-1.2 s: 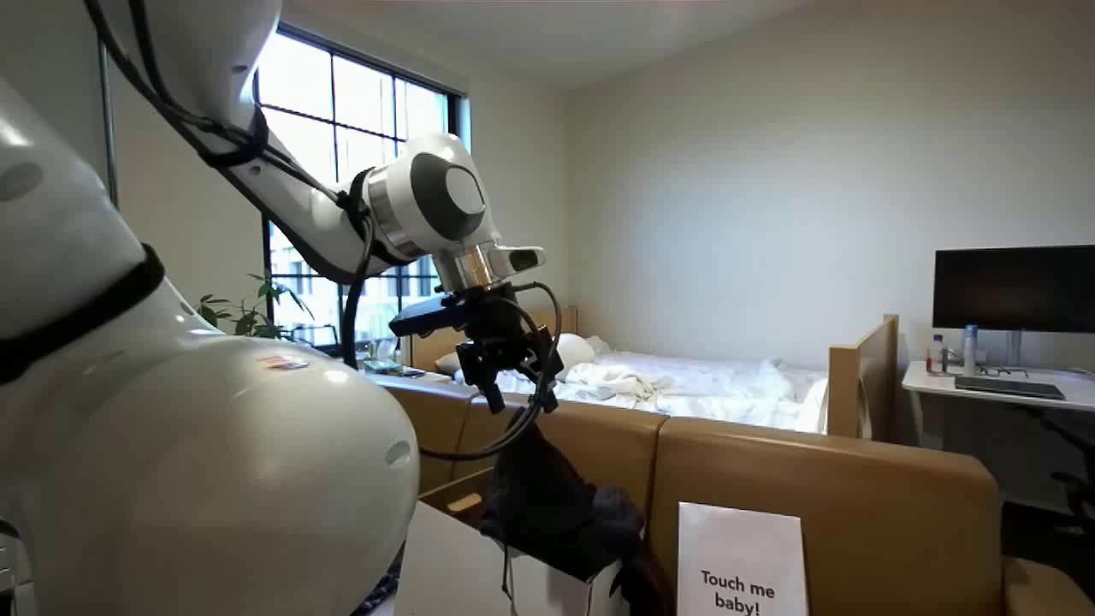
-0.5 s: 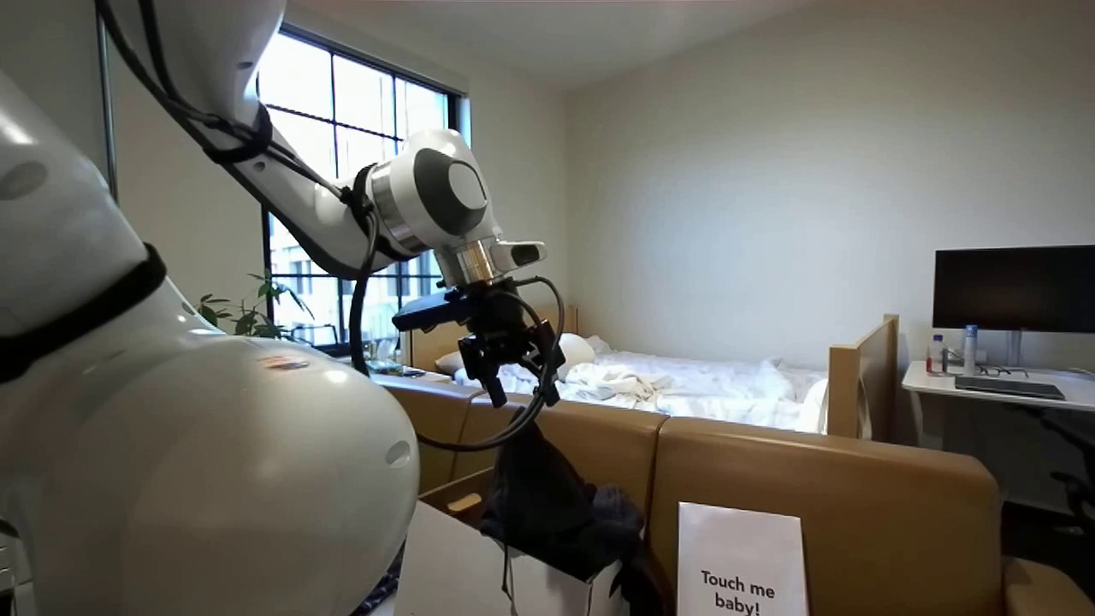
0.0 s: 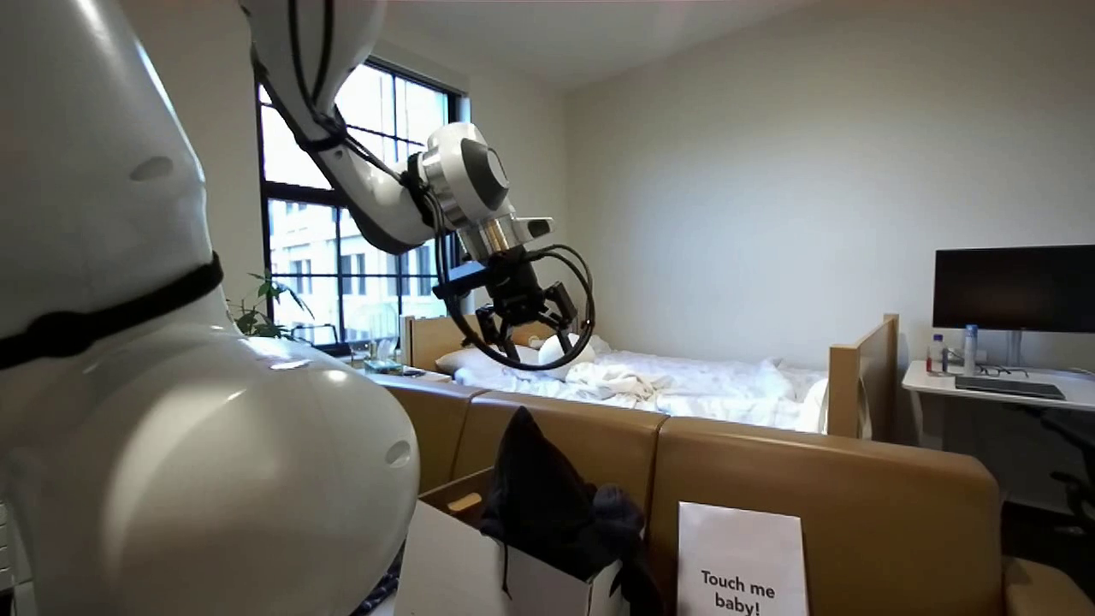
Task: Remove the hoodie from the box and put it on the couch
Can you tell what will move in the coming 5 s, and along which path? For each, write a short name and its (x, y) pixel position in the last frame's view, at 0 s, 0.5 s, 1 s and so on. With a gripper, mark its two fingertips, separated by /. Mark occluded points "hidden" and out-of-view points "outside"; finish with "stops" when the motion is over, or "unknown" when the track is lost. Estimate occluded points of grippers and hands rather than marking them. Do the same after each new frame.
dark hoodie: (561, 517) (561, 517) (561, 519) (562, 522) (560, 520) (553, 495) (544, 452) (534, 400) (669, 365) (806, 335) (830, 360)
gripper: (567, 354)/(519, 365) (558, 379)/(513, 386) (557, 458)/(514, 464) (574, 483)/(546, 489) (549, 477)/(541, 478) (538, 416)/(533, 417) (537, 326)/(532, 327) (542, 237)/(537, 238) (616, 128)/(611, 131) (845, 5)/(837, 13) (952, 109)/(943, 117)

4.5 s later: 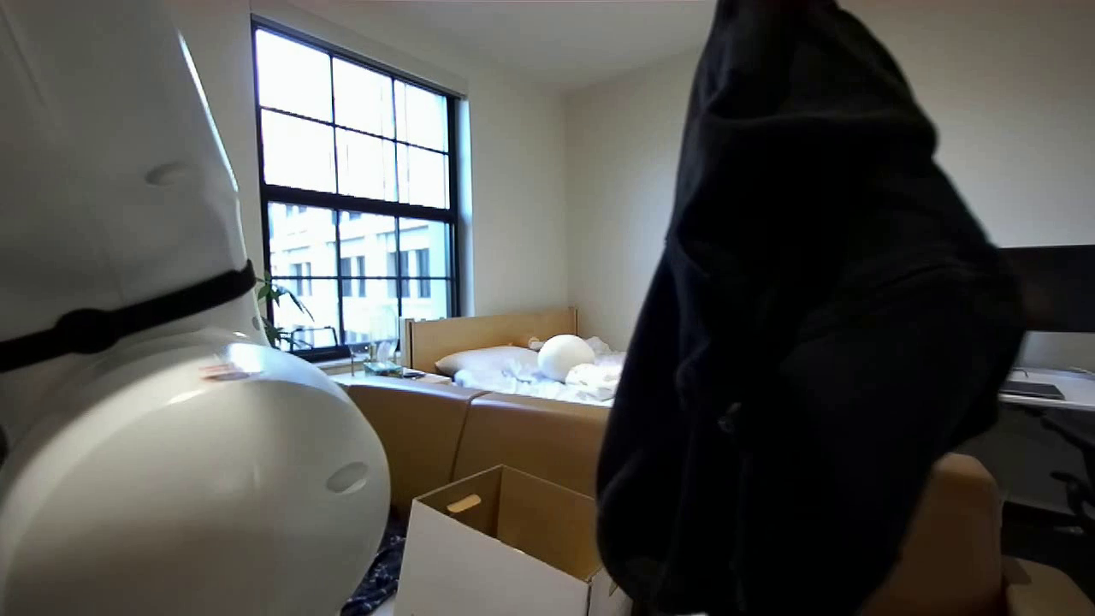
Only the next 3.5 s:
dark hoodie: (804, 334) (829, 358) (820, 442) (753, 604) stops
gripper: (824, 9)/(817, 17) (959, 101)/(950, 109) (864, 142)/(841, 156) (814, 114)/(754, 139) (762, 160)/(688, 178) (729, 283)/(666, 292) (745, 376)/(684, 379) (763, 449)/(704, 439)

